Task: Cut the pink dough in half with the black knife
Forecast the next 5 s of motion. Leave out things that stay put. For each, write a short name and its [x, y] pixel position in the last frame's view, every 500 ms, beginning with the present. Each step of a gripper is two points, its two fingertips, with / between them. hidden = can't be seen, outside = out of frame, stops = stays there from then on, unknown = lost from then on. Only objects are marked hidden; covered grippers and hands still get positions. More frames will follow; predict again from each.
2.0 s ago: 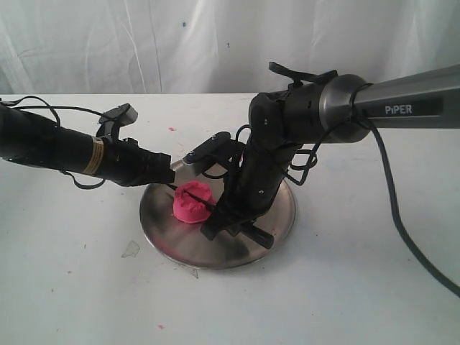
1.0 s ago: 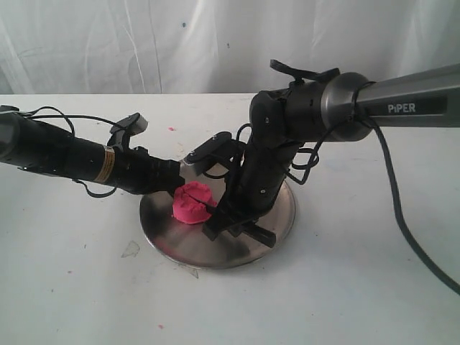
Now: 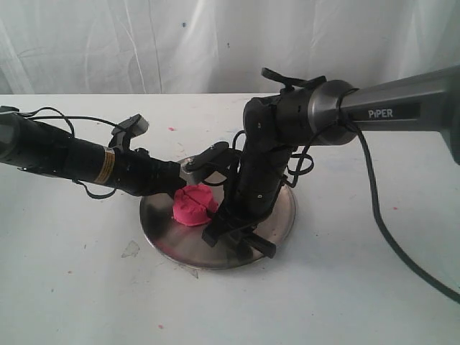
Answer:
black knife: [223, 221] [224, 221] [224, 221] [237, 224] [250, 233] [249, 235] [244, 235] [238, 227] [246, 188] [261, 154] [252, 178]
robot's left gripper: [187, 189]/[189, 189] [188, 190]/[189, 189] [174, 163]/[175, 162] [167, 156]/[169, 155] [168, 157]/[169, 156] [168, 157]/[169, 156] [168, 157]/[169, 156] [168, 157]/[170, 156] [168, 157]/[170, 156] [171, 157]/[173, 156] [172, 157]/[173, 157]
robot's right gripper: [231, 241]/[239, 234] [234, 240]/[241, 233] [234, 239]/[241, 233] [242, 238]/[249, 231] [265, 258]/[272, 251] [270, 247]/[276, 239] [269, 243]/[276, 236] [251, 257]/[259, 250] [246, 214]/[254, 207] [245, 151]/[253, 155] [239, 182]/[246, 188]

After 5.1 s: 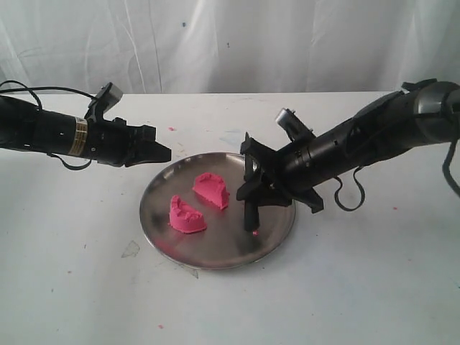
black knife: [250, 183] [244, 203] [226, 210] stops
robot's left gripper: [172, 157]/[173, 157] [170, 148]/[172, 147] [158, 88]/[160, 87] [145, 77]/[146, 76] [147, 85]/[148, 84] [147, 85]/[148, 84] [147, 85]/[148, 84] [147, 85]/[148, 83] [147, 85]/[148, 83] [147, 85]/[148, 83] [143, 18]/[146, 17]
robot's right gripper: [237, 195]/[244, 201] [228, 208]/[250, 225] [252, 149]/[267, 156] [317, 82]/[317, 82] [383, 58]/[383, 58] [411, 25]/[411, 25] [423, 35]/[423, 35] outside [455, 263]/[455, 263] [455, 266]/[456, 266] [455, 267]/[455, 267]

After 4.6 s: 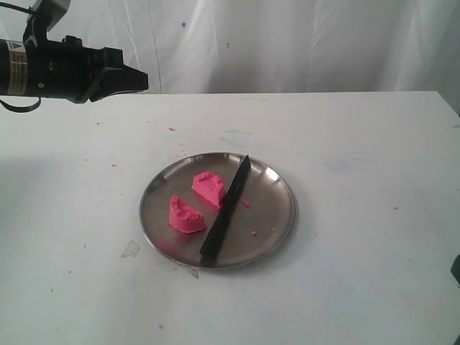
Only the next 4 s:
robot's left gripper: [147, 85]/[148, 83] outside outside outside [49, 144]/[52, 144] outside outside outside outside

